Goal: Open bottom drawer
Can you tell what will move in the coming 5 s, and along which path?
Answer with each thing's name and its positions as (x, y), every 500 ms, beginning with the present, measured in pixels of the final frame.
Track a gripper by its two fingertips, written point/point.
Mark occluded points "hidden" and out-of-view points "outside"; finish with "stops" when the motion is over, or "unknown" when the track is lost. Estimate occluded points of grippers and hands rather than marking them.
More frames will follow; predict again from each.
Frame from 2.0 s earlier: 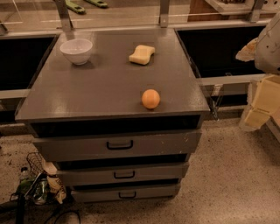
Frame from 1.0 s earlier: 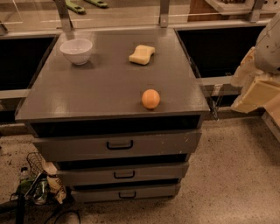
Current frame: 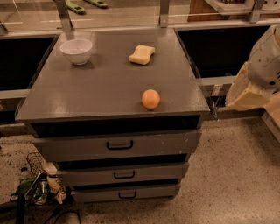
robot gripper with cream fingers: (227, 98)/(227, 106) (216, 128)/(216, 137) (208, 152)/(206, 160) (200, 171)/(199, 180) (197, 177)/(196, 186) (191, 190)/(190, 198) (179, 194)/(178, 202) (172, 194)/(170, 202) (172, 196)/(170, 203) (168, 200)/(166, 207) (165, 201)/(162, 208)

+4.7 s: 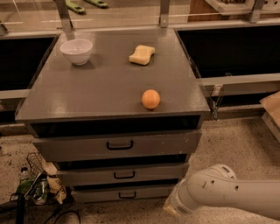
robot gripper with cream fingers: (167, 201)/(164, 209) (164, 200)/(161, 207) (161, 199)/(158, 206) (160, 199)/(158, 205) (157, 198)/(155, 204) (156, 197)/(152, 203) (156, 197)/(152, 204) (156, 194)/(151, 208) (158, 189)/(149, 216) (160, 186)/(147, 222) (158, 186)/(144, 222)

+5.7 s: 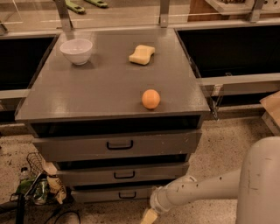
robot gripper with cream fingers: (154, 188)/(142, 222) (155, 184)/(141, 222) (155, 181)/(140, 220) (154, 182)/(139, 220) (153, 184)/(138, 222) (151, 186)/(135, 222) (149, 183)/(133, 219) (146, 182)/(131, 217) (144, 182)/(129, 217) stops

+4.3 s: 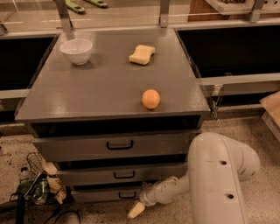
robot gripper with cream fingers: (144, 183)/(129, 217) (144, 184)/(129, 218) (143, 183)/(128, 217) (142, 183)/(126, 217) (141, 184)/(125, 219) (140, 185)/(125, 221) (140, 186)/(126, 221) (142, 185)/(128, 220) (142, 184)/(128, 219) (140, 184)/(126, 219) (139, 185)/(126, 221)

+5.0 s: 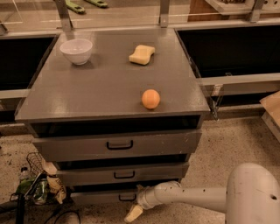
robot gripper with cream fingers: (139, 185)/(126, 221) (139, 185)/(126, 221) (141, 184)/(128, 219) (140, 183)/(126, 217) (138, 184)/(125, 218) (137, 185)/(125, 221) (135, 186)/(125, 222) (135, 188)/(127, 222) (136, 193)/(133, 222) (136, 198)/(137, 222) (138, 196)/(136, 222)

